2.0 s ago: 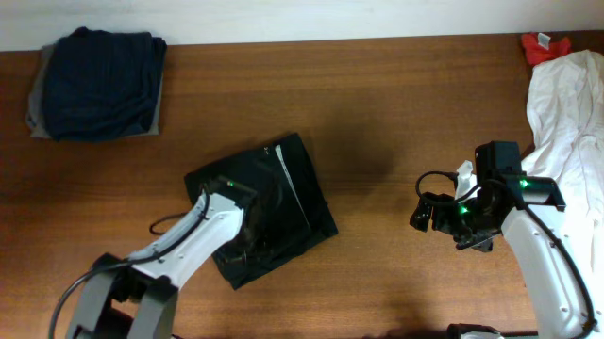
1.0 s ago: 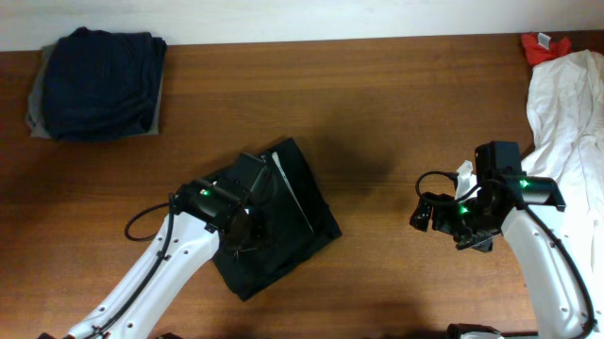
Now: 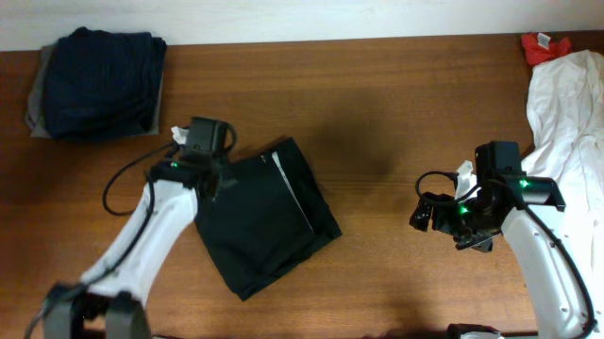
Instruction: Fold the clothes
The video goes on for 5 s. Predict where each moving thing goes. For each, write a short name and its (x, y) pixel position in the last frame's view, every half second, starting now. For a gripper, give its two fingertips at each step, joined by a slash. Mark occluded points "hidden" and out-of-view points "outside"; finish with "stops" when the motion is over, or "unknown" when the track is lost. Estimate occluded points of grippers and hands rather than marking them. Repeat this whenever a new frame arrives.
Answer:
folded black shorts: (263, 218) (266, 216) (270, 216) (278, 219) (285, 222) (287, 223) stops
robot's left gripper: (209, 175)/(209, 175) (238, 169)/(238, 169) (272, 155)/(272, 155) (308, 204)/(308, 204) (304, 228)/(307, 228) (331, 261)/(331, 261) (307, 259)/(307, 259) (259, 263)/(259, 263) (267, 247)/(267, 247) (237, 176)/(237, 176) (225, 186)/(227, 186)

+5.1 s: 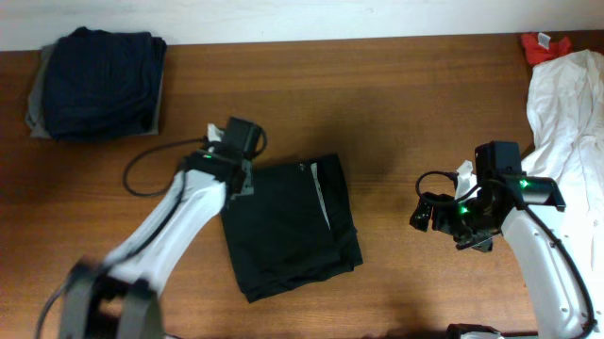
folded black shorts: (290, 226) (290, 226) (290, 226) (290, 226) (266, 191) (237, 147) (192, 96) (148, 76) (124, 78) (108, 90) (107, 92)
robot's left gripper: (208, 181)/(233, 179) (184, 219)/(232, 211) (206, 253)/(239, 240) (231, 246)/(252, 235) (225, 227)/(225, 227) (192, 141)/(192, 141) (148, 84)/(148, 84) (100, 59)/(100, 59) (90, 71)/(90, 71) (21, 122)/(49, 84) (69, 111)/(103, 86)

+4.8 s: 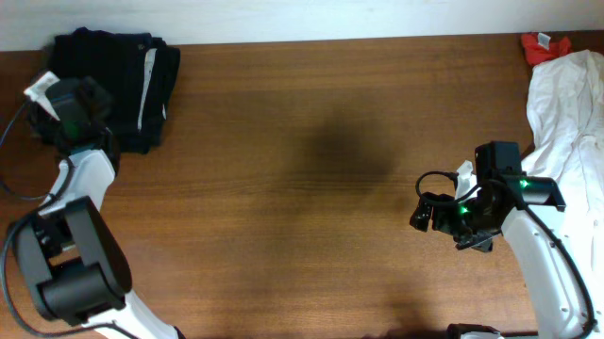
robot's left gripper: (49, 115)/(84, 84) (123, 132)/(123, 132) (135, 163)/(135, 163) (137, 152)/(137, 152) (148, 133)/(162, 127) (142, 165)/(186, 148) (155, 242)/(204, 228) (164, 251)/(213, 242) (169, 206)/(221, 218) (157, 216)/(207, 214) (156, 216)/(206, 214)

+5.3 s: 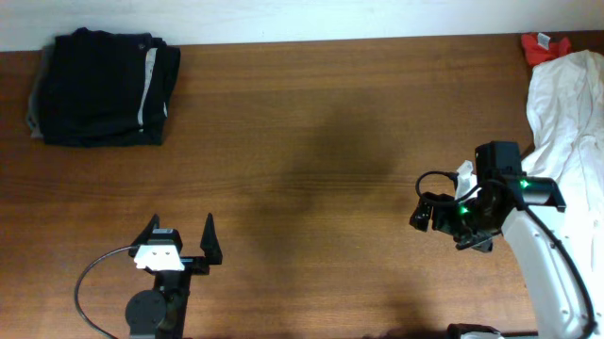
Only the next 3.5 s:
robot's right gripper: (413, 222)/(454, 237) (438, 228)/(487, 234) (412, 219)/(457, 211) (407, 213)/(453, 200) (408, 213)/(456, 200) (421, 207)/(469, 202) stops

